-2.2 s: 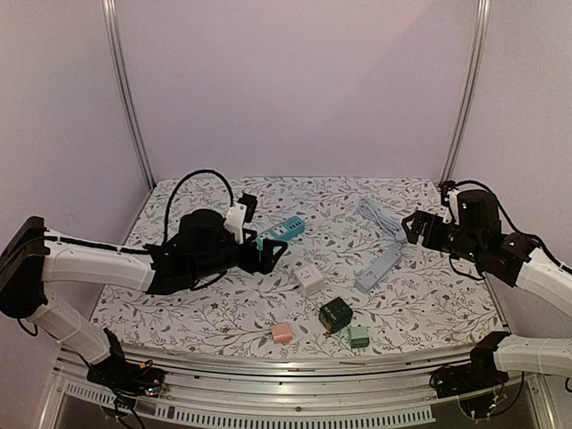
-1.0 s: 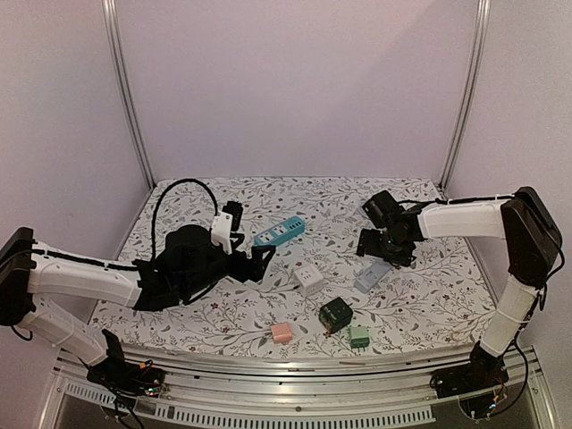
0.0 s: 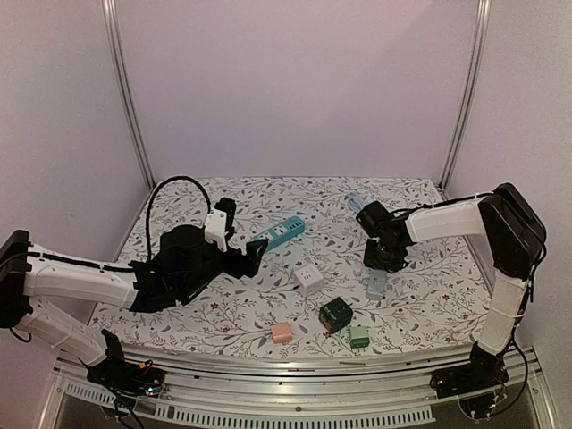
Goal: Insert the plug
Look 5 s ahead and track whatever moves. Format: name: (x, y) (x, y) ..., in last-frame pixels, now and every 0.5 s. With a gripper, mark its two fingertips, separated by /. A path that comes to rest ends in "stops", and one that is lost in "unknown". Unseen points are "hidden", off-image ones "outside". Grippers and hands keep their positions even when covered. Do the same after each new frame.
grey power strip: (378, 273) (363, 257) (347, 242) (338, 231) (337, 228) (339, 224) (340, 225) (340, 228) (343, 234) (350, 244) hidden
robot's left gripper: (235, 230)/(267, 242) (242, 231)/(274, 245) (280, 233)/(308, 249) (305, 234)/(329, 247) (320, 233)/(339, 243) (326, 236)/(330, 239) (320, 221)/(326, 227) (323, 230)/(324, 237) (339, 240)/(339, 248) (348, 251)/(348, 262) (355, 259)/(356, 286)
robot's right gripper: (373, 261)/(387, 264) (364, 246)/(378, 251) (348, 222)/(358, 232) (337, 208)/(343, 221) (339, 207)/(344, 221) (345, 202)/(350, 218) (342, 209)/(354, 237) (371, 215)/(390, 240) (396, 214)/(418, 238) (407, 213)/(430, 237) (415, 214)/(439, 237)

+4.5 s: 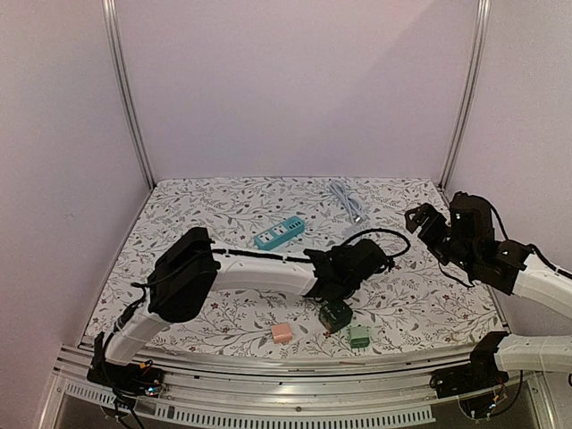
robot's left gripper: (348, 251)/(348, 262) (355, 259)/(356, 286) (330, 215)/(348, 251) (284, 237)/(311, 267) (287, 239)/(311, 265) (286, 244)/(302, 270) (298, 261)/(302, 288) (305, 264)/(305, 289) (307, 269)/(306, 292) (311, 272)/(310, 292) (312, 272)/(311, 290)
robot's right gripper: (407, 213)/(430, 237) (415, 214)/(439, 237) (405, 210)/(434, 225) (372, 231)/(402, 231) (355, 254)/(384, 243) (351, 264)/(377, 242) stops

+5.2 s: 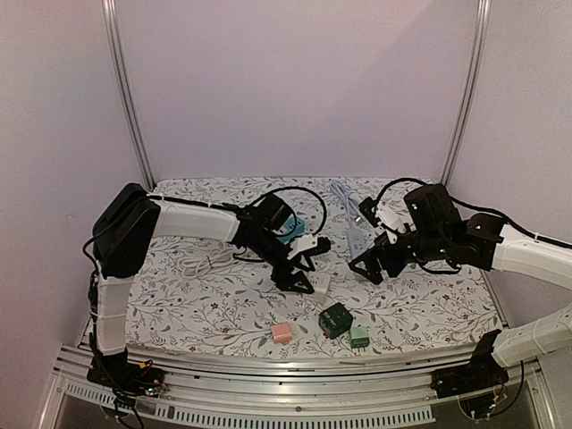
white cube adapter: (316, 287) (316, 288) (317, 287) (314, 273) (310, 262) (306, 254) (306, 253) (305, 251) (305, 251) (311, 251) (346, 240)
robot's left gripper: (313, 272)/(312, 293) (314, 276)/(312, 294) (315, 277)/(313, 293) (307, 267)/(305, 283) (301, 249)/(296, 264) (301, 242)/(293, 256) (300, 241)/(291, 256) (299, 241)/(291, 254) (299, 241)/(291, 255) (298, 229)/(290, 251) (260, 198)/(280, 210)
robot's right gripper: (350, 266)/(374, 244) (349, 267)/(373, 245) (350, 266)/(373, 244) (348, 260)/(371, 238) (336, 264)/(353, 235) (316, 271)/(331, 237) (304, 268)/(318, 240) (301, 269)/(313, 244) (300, 262)/(307, 247) (305, 261)/(316, 245) (341, 246)/(357, 234)

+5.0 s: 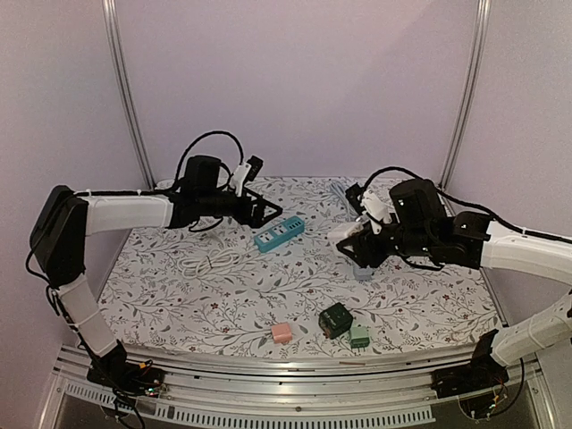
white cube adapter: (346, 240) (354, 252) (360, 254) (361, 253) (368, 252) (376, 252) (390, 249) hidden hidden (327, 243) (318, 261)
teal power strip: (279, 233) (279, 233) (279, 233) (283, 237) (295, 253) (301, 266) (306, 275) stops
robot's left gripper: (262, 200)/(281, 212) (258, 216)/(280, 228) (263, 231)/(281, 241) (270, 236)/(282, 245) (281, 252)/(292, 262) (290, 266)/(302, 277) (288, 275)/(304, 290) (275, 255)/(301, 275) (258, 249)/(287, 264) (238, 241)/(269, 251) (233, 235)/(263, 244)
robot's right gripper: (340, 246)/(356, 233) (349, 258)/(365, 245) (354, 259)/(370, 246) (355, 258)/(371, 246) (361, 257)/(378, 245) (371, 255)/(388, 245) (378, 252)/(398, 248) (371, 230)/(393, 230) (336, 236)/(356, 227) (319, 249)/(337, 237) (307, 264)/(325, 254)

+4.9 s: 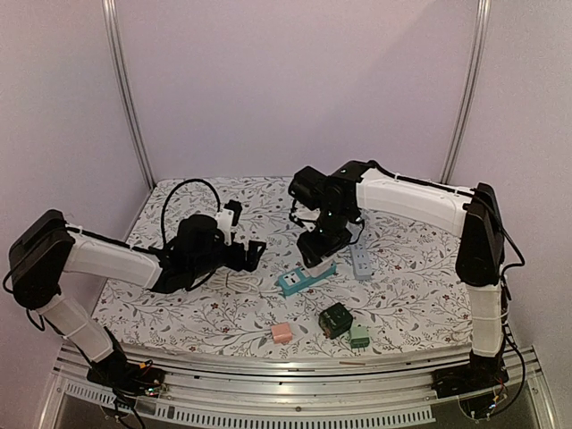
teal power strip: (307, 275) (307, 275) (307, 275) (307, 275) (307, 275) (307, 274) (318, 279) stops
robot's right gripper: (309, 264)/(326, 253) (303, 266)/(320, 255) (303, 266)/(319, 255) (304, 266)/(321, 255) (302, 263)/(319, 253) (303, 264)/(320, 254) (314, 272)/(331, 262) stops

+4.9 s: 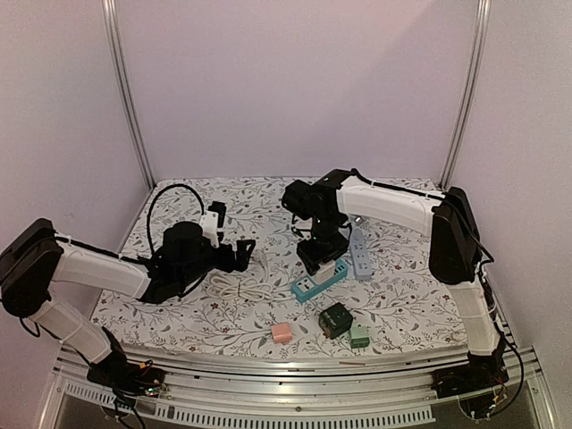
pink plug: (282, 332) (282, 332) (282, 332) (282, 332) (282, 332) (282, 332) (282, 332) (282, 332) (283, 332) (283, 330) (284, 300)
robot's left gripper: (222, 234)/(253, 242) (223, 233)/(254, 241) (223, 234)/(254, 241) (229, 232)/(259, 244) (252, 267)/(275, 291) (255, 293)/(270, 321) (267, 312)/(274, 342) (275, 322)/(280, 346) (281, 327)/(284, 343) (281, 326)/(284, 341) (280, 297)/(286, 313)
robot's right gripper: (313, 272)/(330, 262) (305, 273)/(333, 257) (301, 245)/(334, 228) (322, 266)/(354, 247) (331, 259)/(363, 241) (330, 257)/(362, 239) (332, 260)/(364, 242) (335, 260)/(366, 242) (335, 260)/(366, 242) (335, 263)/(366, 245) (339, 261)/(370, 243)

